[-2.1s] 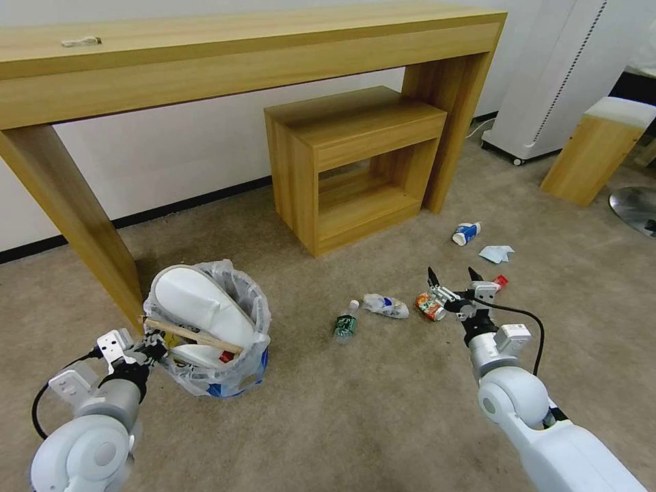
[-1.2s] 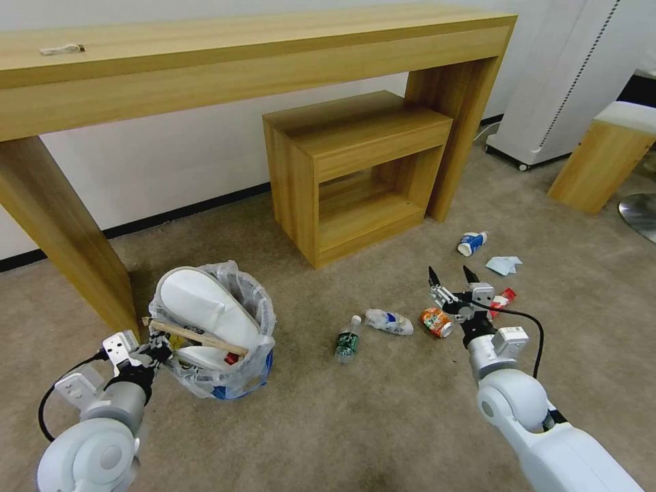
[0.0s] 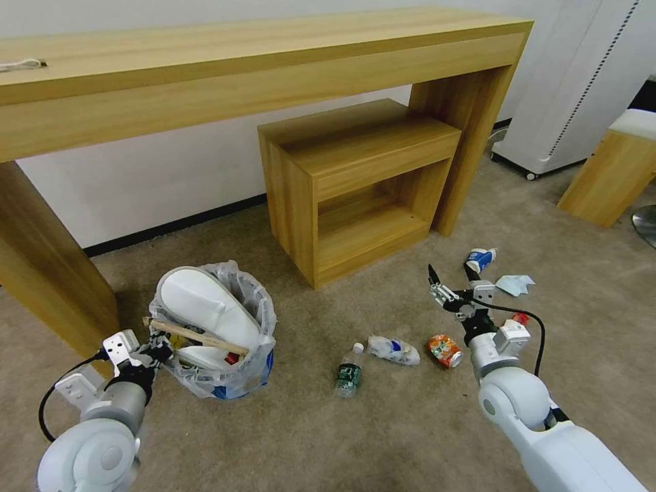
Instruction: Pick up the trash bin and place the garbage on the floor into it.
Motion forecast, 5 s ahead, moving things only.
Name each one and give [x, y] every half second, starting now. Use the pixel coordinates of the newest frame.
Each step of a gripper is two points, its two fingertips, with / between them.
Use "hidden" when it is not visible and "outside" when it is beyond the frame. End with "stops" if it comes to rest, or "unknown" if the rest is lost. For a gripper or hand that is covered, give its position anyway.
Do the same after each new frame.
robot's right gripper: [466, 266]/[430, 268] [449, 278]/[409, 281] [412, 312]/[376, 311] [394, 358]/[357, 358] [394, 401]/[357, 403] [390, 407]/[354, 409] [377, 406]/[342, 406] [364, 401]/[333, 395] [358, 392]/[328, 383] [374, 380]/[344, 371] [374, 380]/[345, 371]

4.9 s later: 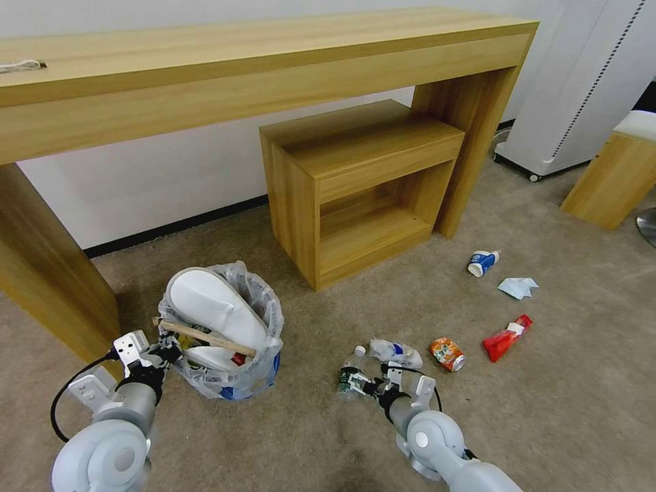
blue trash bin with plastic liner: [220, 330] [221, 328] [223, 325] [224, 326] [225, 328] [227, 327] [228, 331] [229, 334] [238, 343] [252, 352] [261, 358]
water bottle with green label: [351, 375] [351, 375] [351, 375] [350, 375] [348, 374] [345, 370] [356, 367] [367, 364] [381, 340] [380, 295] [357, 266]
robot's left gripper: [177, 329]/[178, 329] [178, 326]/[178, 326] [179, 324]/[180, 324] [179, 324]/[180, 324] [179, 326]/[180, 326] [183, 324]/[184, 323] [184, 326]/[185, 326] [185, 331]/[186, 331] [196, 338]/[197, 338] [209, 343]/[209, 342] [216, 347]/[217, 347]
robot's right gripper: [375, 379]/[346, 369] [373, 386]/[345, 376] [363, 386]/[336, 377] [358, 385]/[333, 377] [355, 381]/[337, 375] [349, 381]/[344, 380] [350, 381]/[349, 381] [367, 374]/[367, 374] [387, 351]/[387, 351] [385, 310]/[385, 310] [366, 273]/[366, 273]

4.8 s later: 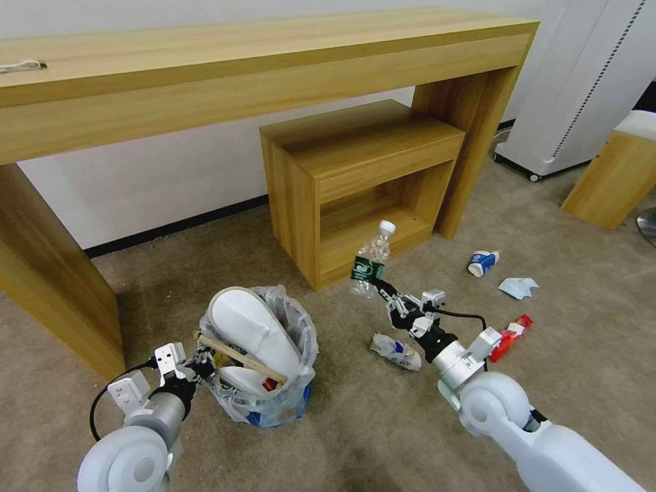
blue trash bin with plastic liner: [258, 357] [264, 361] [270, 365] [274, 366] [273, 364] [269, 359] stops
water bottle with green label: [371, 261] [336, 273] [301, 284] [284, 297] [268, 306] [252, 335] [251, 348] [252, 349] [268, 357] stops
robot's left gripper: [214, 346]/[215, 346] [221, 349]/[222, 349] [225, 352]/[226, 351] [229, 352]/[230, 352] [229, 351]/[230, 351] [225, 348]/[226, 348] [225, 344]/[226, 344] [227, 343]/[228, 343] [227, 344]/[228, 344] [221, 347]/[222, 347] [221, 349]/[222, 349]
robot's right gripper: [375, 280]/[375, 280] [346, 276]/[346, 276] [316, 305]/[315, 306] [301, 316]/[301, 316] [286, 321]/[286, 322] [269, 352]/[269, 352] [269, 361]/[269, 361] [271, 363]/[271, 364] [275, 347]/[265, 371] [282, 335]/[262, 381] [296, 286]/[264, 319]

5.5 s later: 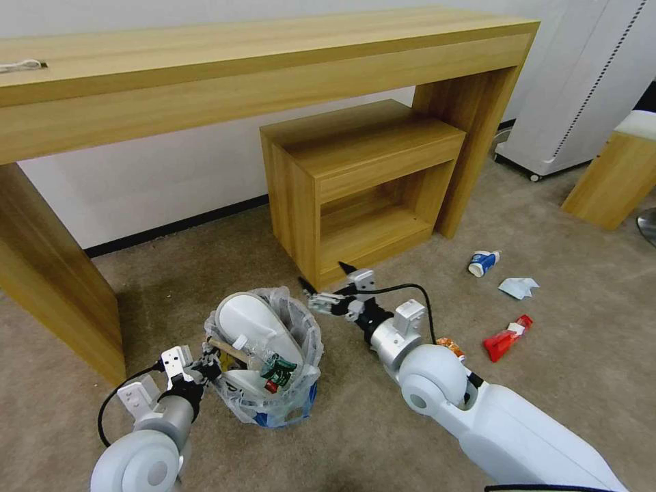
blue trash bin with plastic liner: [264, 357] [264, 354] [261, 351] [263, 352] [263, 353] [263, 354] [263, 355] [259, 350] [254, 347] [250, 344] [251, 350]
water bottle with green label: [268, 362] [268, 358] [264, 356] [266, 357] [266, 358] [266, 359] [265, 359] [261, 355] [258, 352] stops
crumpled white and blue plastic bag: hidden [396, 352] [396, 352] [396, 352] [396, 352] [391, 351] [377, 348] [371, 347] [372, 361] [373, 379] [375, 389]
robot's left gripper: [220, 348]/[220, 348] [219, 344]/[220, 344] [217, 342]/[218, 342] [219, 343]/[220, 342] [219, 343]/[220, 343] [218, 344]/[219, 344] [219, 344]/[219, 344] [215, 341]/[215, 340] [204, 337]/[205, 337] stops
robot's right gripper: [339, 264]/[300, 280] [405, 261]/[364, 266] [446, 266]/[405, 266] [470, 273]/[429, 272] [482, 278]/[444, 278] [481, 278]/[444, 279] [482, 277]/[446, 278] [482, 277]/[446, 279] [481, 278]/[444, 281] [482, 277]/[445, 280] [480, 276]/[440, 280]

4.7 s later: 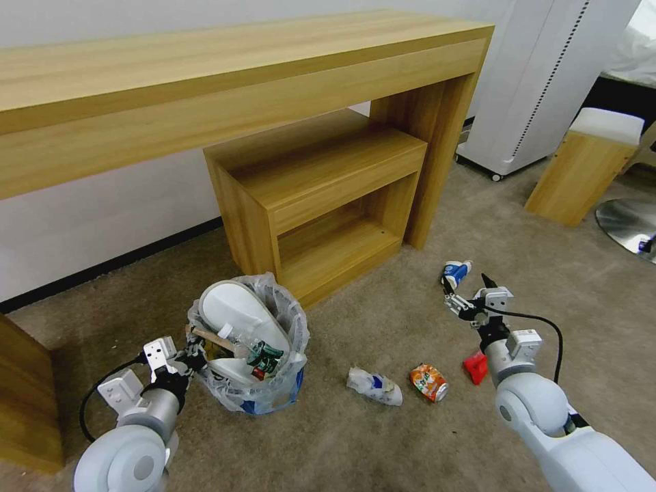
blue trash bin with plastic liner: [248, 343] [253, 354] [258, 356] [261, 360] [262, 362] [262, 361] [262, 360] [262, 360] [263, 356] stops
water bottle with green label: [253, 350] [257, 358] [262, 360] [264, 364] [265, 366] [265, 365] [265, 365] [265, 365] [266, 360] [266, 356] [265, 355]
robot's left gripper: [204, 337]/[205, 337] [207, 345]/[208, 344] [212, 344]/[212, 344] [211, 347]/[212, 346] [214, 348]/[215, 348] [216, 348]/[217, 348] [216, 349]/[217, 349] [215, 350]/[216, 349] [216, 345]/[217, 344] stops
robot's right gripper: [482, 276]/[444, 279] [479, 278]/[440, 283] [475, 279]/[437, 284] [471, 281]/[432, 287] [442, 310]/[404, 325] [413, 334]/[386, 366] [423, 360]/[403, 398] [414, 373]/[396, 413] [411, 380]/[394, 417] [416, 386]/[397, 420] [407, 379]/[387, 410]

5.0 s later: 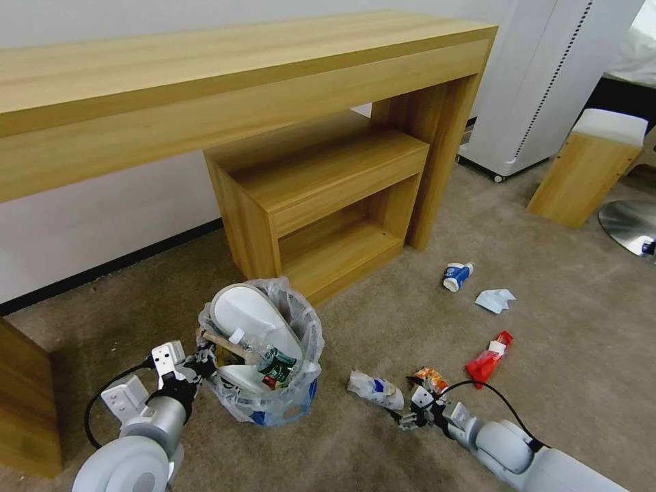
blue trash bin with plastic liner: [261, 352] [260, 350] [259, 347] [261, 346] [260, 346] [258, 348] [261, 354] [267, 362] [273, 370] [270, 368] [269, 363]
water bottle with green label: [265, 355] [264, 354] [264, 351] [265, 351] [265, 351] [262, 354] [265, 358] [270, 366] [275, 374] [274, 372] [272, 369]
crumpled white and blue plastic bag: [376, 391] [376, 391] [375, 390] [373, 388] [370, 386] [373, 379] [361, 331] [329, 316] [297, 300] [241, 321] [231, 346]
robot's left gripper: [215, 342]/[216, 341] [214, 339]/[215, 339] [213, 337]/[213, 337] [214, 337]/[215, 337] [214, 337]/[215, 337] [213, 340]/[213, 340] [215, 343]/[216, 343] [222, 350]/[222, 350] [228, 354]/[228, 354] [227, 353]/[227, 353] [224, 349]/[225, 349]
robot's right gripper: [407, 379]/[387, 410] [405, 377]/[385, 407] [399, 378]/[379, 407] [396, 383]/[383, 403] [388, 391]/[385, 396] [390, 388]/[390, 388] [376, 346]/[376, 346] [356, 318]/[356, 318] [315, 311]/[315, 311] [269, 325]/[269, 326] [259, 349]/[259, 349]

